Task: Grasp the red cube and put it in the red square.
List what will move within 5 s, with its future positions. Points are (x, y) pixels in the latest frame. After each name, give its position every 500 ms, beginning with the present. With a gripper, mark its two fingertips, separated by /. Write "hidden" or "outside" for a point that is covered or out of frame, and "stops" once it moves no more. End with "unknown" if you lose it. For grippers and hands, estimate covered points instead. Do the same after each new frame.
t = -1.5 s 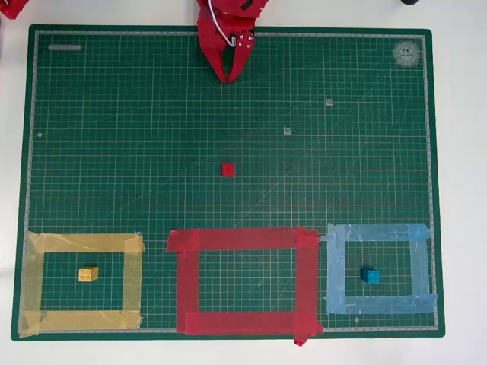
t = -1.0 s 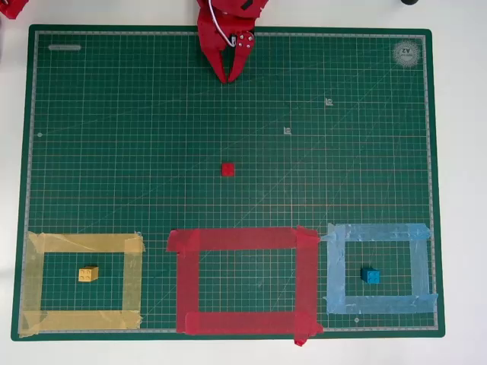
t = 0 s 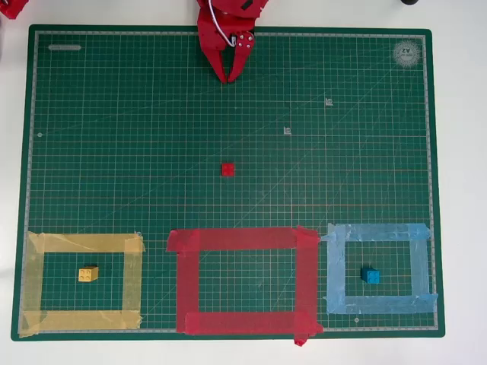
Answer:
gripper: (227, 84)/(227, 84) (227, 84)/(227, 84) (227, 84)/(227, 84) (227, 84)/(227, 84) (227, 84)/(227, 84) (227, 84)/(227, 84) (227, 84)/(227, 84) (227, 84)/(227, 84) (226, 88)/(226, 88) (218, 133)/(218, 133) (229, 167)/(229, 167)

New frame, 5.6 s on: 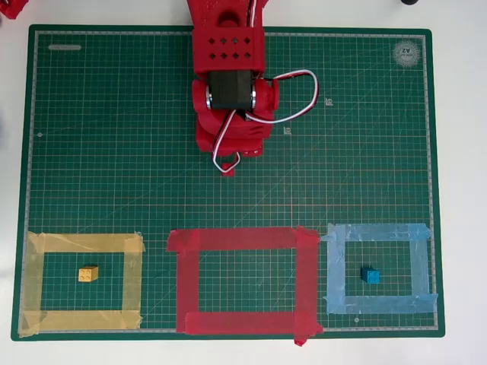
red cube: (228, 170) (228, 170) (228, 170) (228, 170) hidden hidden hidden hidden hidden (220, 250) (228, 252)
gripper: (231, 155)/(256, 155) (231, 164)/(257, 163) (222, 169)/(248, 170) (222, 167)/(248, 168) (222, 170)/(248, 171) (222, 169)/(248, 170) (222, 171)/(234, 172) (224, 176)/(233, 177) (222, 231)/(231, 232) (215, 249)/(225, 251) (235, 242)/(242, 249)

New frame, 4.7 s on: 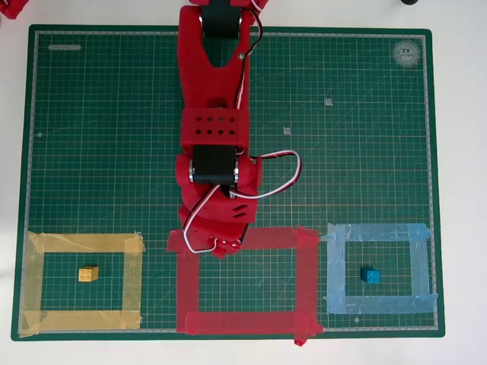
red cube: (220, 250) (234, 253) (247, 255) (249, 257) (233, 259) (226, 259) (225, 259) (225, 260) stops
gripper: (216, 247)/(226, 251) (236, 243)/(240, 251) (242, 245)/(244, 254) (246, 249)/(255, 253) (227, 262)/(237, 263) (221, 259)/(230, 259) (221, 259)/(230, 259) (221, 258)/(231, 258) (221, 257)/(238, 258) (220, 248)/(235, 248) (220, 245)/(221, 245)

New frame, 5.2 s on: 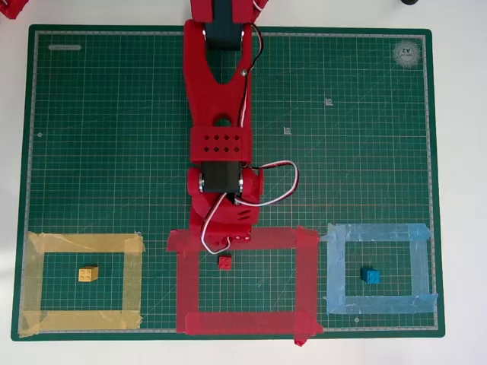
red cube: (224, 263) (224, 266) (224, 271) stops
gripper: (221, 243)/(222, 243) (221, 261)/(222, 261) (221, 267)/(222, 267) (222, 257)/(222, 257) (229, 179)/(230, 179) (242, 108)/(243, 109) (225, 108)/(226, 108) (223, 85)/(224, 85) stops

